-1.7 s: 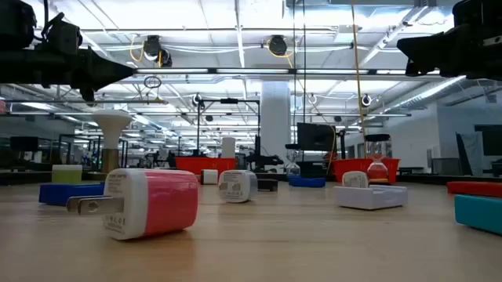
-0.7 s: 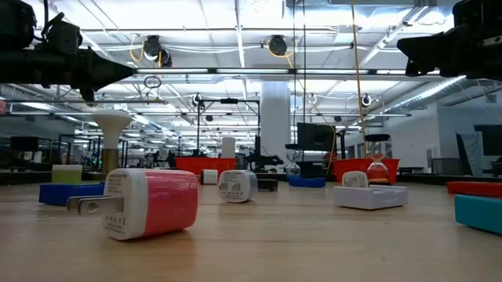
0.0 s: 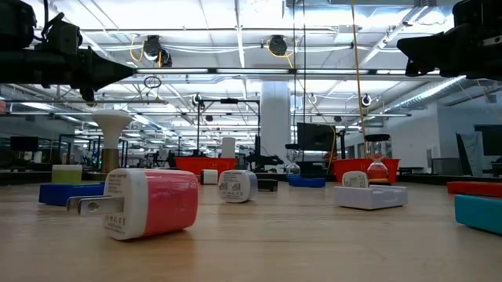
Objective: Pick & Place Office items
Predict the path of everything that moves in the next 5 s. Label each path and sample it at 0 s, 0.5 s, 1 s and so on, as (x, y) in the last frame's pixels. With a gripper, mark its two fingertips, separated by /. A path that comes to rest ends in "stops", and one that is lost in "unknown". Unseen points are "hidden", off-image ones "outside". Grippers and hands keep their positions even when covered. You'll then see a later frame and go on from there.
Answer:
hourglass with orange sand: (377, 160) (377, 160) (377, 160) (377, 160) (377, 160) (377, 160) (377, 160) (377, 160) (377, 160) (377, 160) (374, 150)
robot's left gripper: (134, 72)/(134, 71) (134, 72)/(134, 71) (134, 72)/(134, 71) (134, 72)/(134, 71) (134, 72)/(134, 71) (134, 67)/(133, 66) (133, 64)/(133, 62) (138, 82)/(138, 81) stops
robot's right gripper: (400, 63)/(400, 63) (400, 63)/(400, 63) (400, 63)/(400, 63) (400, 63)/(400, 63) (401, 29)/(401, 29) (394, 27)/(394, 27) (360, 81)/(360, 81) (378, 106)/(380, 110) (379, 122)/(393, 127) (375, 143)/(391, 145) (367, 150)/(376, 149)

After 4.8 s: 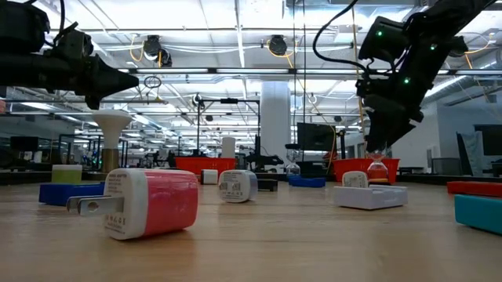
hourglass with orange sand: (377, 160) (368, 131) (359, 107) (364, 142) (363, 159) (366, 162) stops
robot's left gripper: (140, 83)/(140, 82) (140, 83)/(140, 82) (140, 83)/(140, 82) (140, 79)/(140, 78) (140, 79)/(140, 78) (140, 79)/(140, 78) (140, 68)/(140, 66) (150, 73)/(150, 72) (172, 81)/(173, 81) (180, 101)/(180, 100) (152, 113)/(155, 111)
robot's right gripper: (367, 150)/(378, 149) (363, 141)/(370, 141) (353, 98)/(363, 99) (356, 138)/(366, 138) (352, 146)/(361, 145) (356, 153)/(366, 152) (356, 120)/(368, 119) (361, 106)/(362, 106) (344, 96)/(344, 96) (338, 82)/(338, 82) (338, 81)/(338, 81)

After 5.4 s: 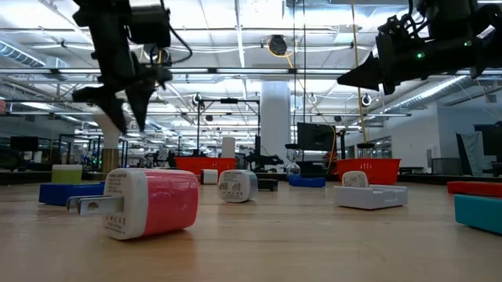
small red box: hidden hidden (122, 175) (119, 175) (119, 158) (111, 89) (92, 22) hidden hidden hidden hidden
robot's left gripper: (125, 137)/(142, 133) (106, 156)/(133, 156) (113, 173)/(140, 174) (116, 183)/(135, 184) (117, 178)/(120, 178) (147, 104)/(150, 101) (55, 4)/outside outside outside outside outside

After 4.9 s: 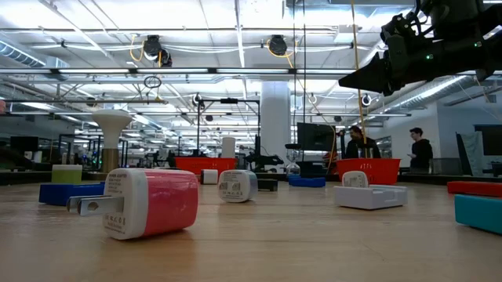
purple and white USB charger: (356, 183) (356, 183) (356, 183) (356, 183) (356, 183) (356, 183) (356, 183) (356, 183) (357, 183) (337, 168) (307, 148)
robot's left gripper: outside outside outside (105, 13)/(105, 12) (218, 71)/(218, 71) (232, 99)/(232, 99) (235, 108)/(235, 108) (232, 113)/(232, 113) (232, 113)/(232, 113) (232, 112)/(232, 112) (246, 113)/(249, 106)
robot's right gripper: (339, 80)/(339, 81) (339, 80)/(339, 80) (339, 80)/(339, 80) (339, 80)/(339, 80) (337, 73)/(337, 73) (324, 105)/(324, 105) (345, 129)/(342, 128) (375, 160)/(345, 157) (375, 188)/(347, 184) (356, 173)/(343, 171) (290, 152)/(289, 151)

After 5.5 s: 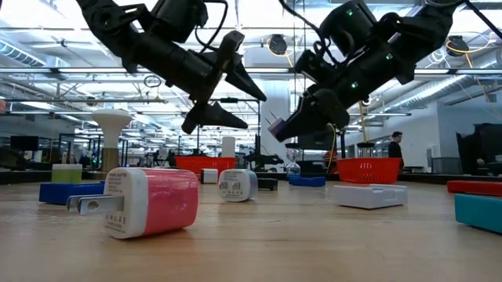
purple and white USB charger: (281, 129) (280, 123) (280, 122) (278, 125) (220, 135) (171, 157) (164, 172) stops
robot's left gripper: (250, 125)/(267, 99) (261, 128)/(279, 103) (274, 133)/(288, 115) (276, 130)/(286, 118) (223, 131)/(232, 124) (163, 160)/(171, 158) (161, 174)/(171, 172) (158, 165)/(173, 164) (164, 166)/(171, 167) stops
robot's right gripper: (276, 134)/(276, 131) (272, 123)/(273, 119) (277, 129)/(277, 124) (274, 127)/(275, 122) (275, 124)/(279, 116) (278, 128)/(279, 125) stops

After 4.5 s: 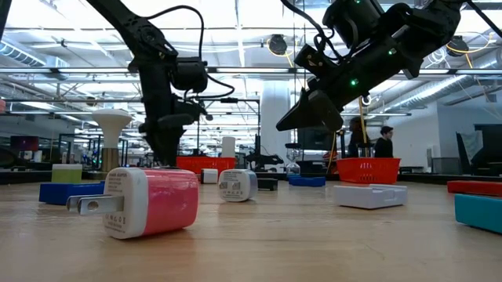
purple and white USB charger: (165, 175) (165, 175) (164, 175) (193, 162) (217, 153) hidden hidden hidden hidden hidden hidden
robot's left gripper: (166, 166)/(172, 167) (164, 167)/(170, 168) (162, 173)/(167, 174) (194, 133)/(199, 132) (219, 160)/(226, 159) (218, 168)/(227, 167) (215, 162)/(227, 160) (232, 116)/(235, 115) (237, 91)/(237, 90) (229, 91)/(229, 90) (228, 96)/(228, 96)
robot's right gripper: (277, 127)/(278, 126) (277, 127)/(278, 126) (277, 126)/(277, 125) (277, 126)/(277, 125) (275, 124)/(276, 123) (275, 124)/(276, 123) (275, 124)/(276, 123) (275, 123)/(275, 122) (271, 116)/(272, 115) (300, 128)/(300, 128) (334, 137)/(334, 137)

